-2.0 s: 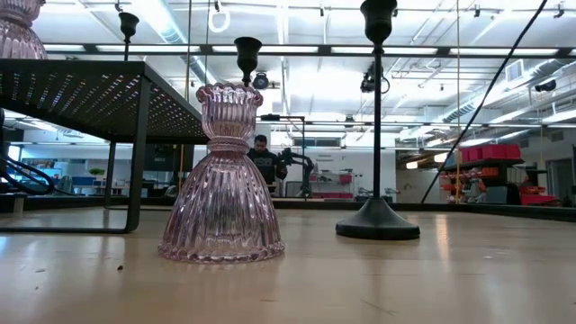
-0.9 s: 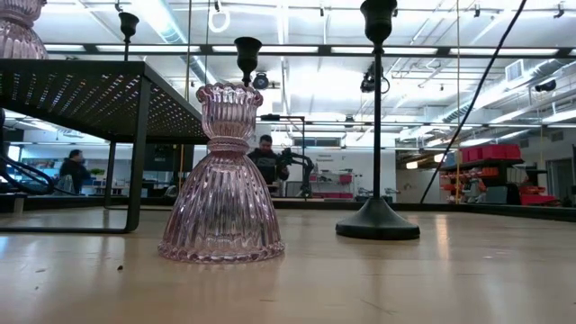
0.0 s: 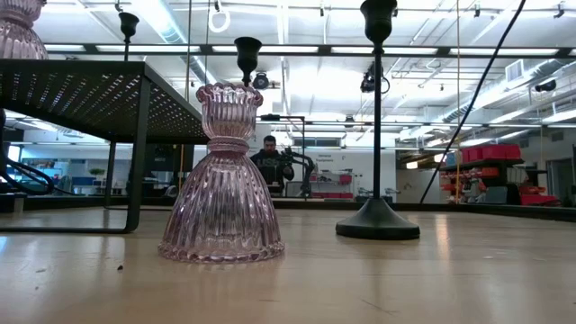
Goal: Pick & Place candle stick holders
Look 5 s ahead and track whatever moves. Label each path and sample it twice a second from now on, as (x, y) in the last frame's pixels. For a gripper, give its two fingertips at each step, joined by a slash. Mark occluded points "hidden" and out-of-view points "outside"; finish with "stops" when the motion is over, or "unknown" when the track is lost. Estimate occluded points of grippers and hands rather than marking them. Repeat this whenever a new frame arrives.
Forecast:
green ribbed glass candle holder: hidden hidden hidden (108, 0) (110, 24) (106, 31) (95, 28) (87, 29) (85, 27) (76, 14) (59, 15)
pink ribbed glass candle holder: (14, 31) (15, 31) (16, 31) (17, 31) (12, 31) (3, 31) (1, 32) stops
robot's left gripper: outside outside outside outside (137, 42)/(143, 31) (132, 45)/(137, 34) (119, 43)/(122, 32) (115, 48)/(118, 31) (110, 48)/(112, 29) (112, 15)/outside (99, 23)/outside

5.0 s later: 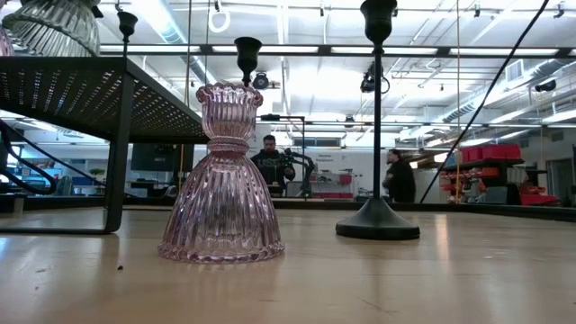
green ribbed glass candle holder: (59, 15) (56, 20) (64, 23) (73, 26) (80, 28) stops
robot's left gripper: (99, 23)/outside (92, 25)/outside (91, 31)/outside outside outside outside outside outside outside outside outside

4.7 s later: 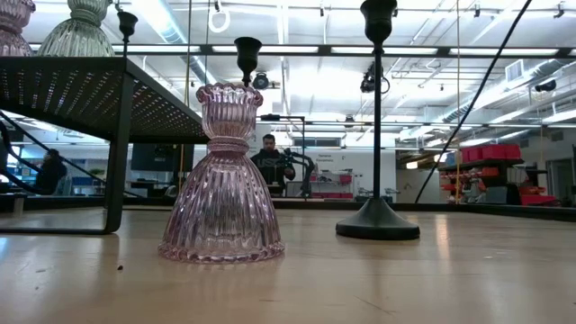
pink ribbed glass candle holder: (224, 178) (224, 178) (224, 178) (224, 178) (222, 178) (210, 178) (199, 178) (185, 123) (171, 55) hidden hidden
robot's right gripper: outside outside outside outside/(306, 50) (216, 101)/(261, 133) (175, 152)/(237, 178) (152, 137)/(216, 167) (167, 144)/(200, 160) (148, 78)/(179, 105) outside outside

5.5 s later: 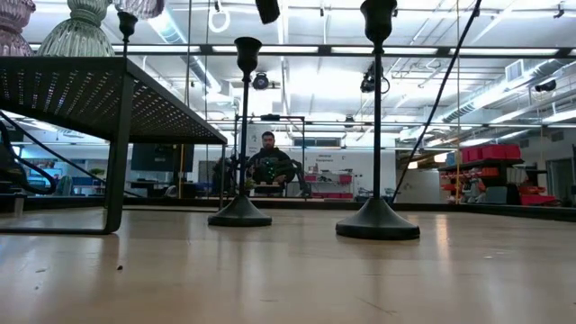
green ribbed glass candle holder: (80, 28) (80, 28) (75, 29) (73, 29) (58, 29) (49, 30) stops
pink ribbed glass candle holder: (140, 0) (120, 4) (122, 15) (135, 22) (123, 26) (120, 31) (125, 32) (126, 28) (121, 20) (118, 12) (113, 27)
robot's right gripper: outside outside outside/(147, 9) outside/(153, 19) (118, 7)/(136, 33) (118, 2)/(137, 25) (115, 6)/(137, 32) outside/(135, 22) outside/(130, 9) outside/(129, 5) outside/(129, 1)

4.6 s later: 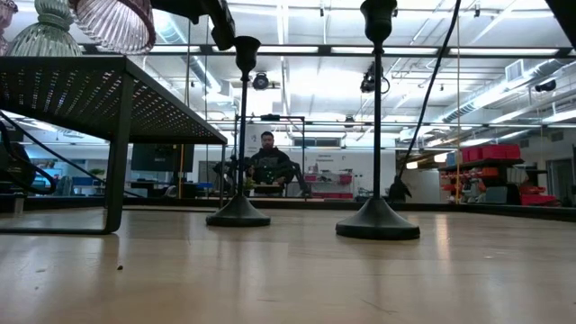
pink ribbed glass candle holder: (117, 11) (112, 31) stops
black metal candlestick: (378, 121) (378, 121) (378, 121) (378, 121) (378, 121) (378, 121) (378, 121) (378, 121) (378, 121) (375, 122) (371, 108)
robot's right gripper: outside outside/(129, 1) outside outside outside outside outside (428, 21)/(437, 45) (368, 81)/(389, 95) (350, 108)/(362, 115) (348, 106)/(349, 107)

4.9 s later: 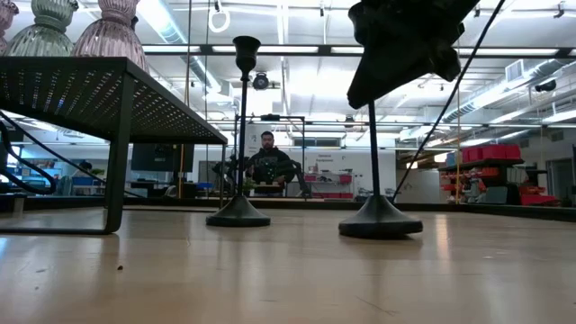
black metal candlestick: (373, 122) (366, 51) hidden hidden hidden hidden hidden hidden hidden hidden hidden
robot's right gripper: (349, 109)/(350, 110) (345, 63)/(345, 64) outside outside outside outside outside outside outside outside outside

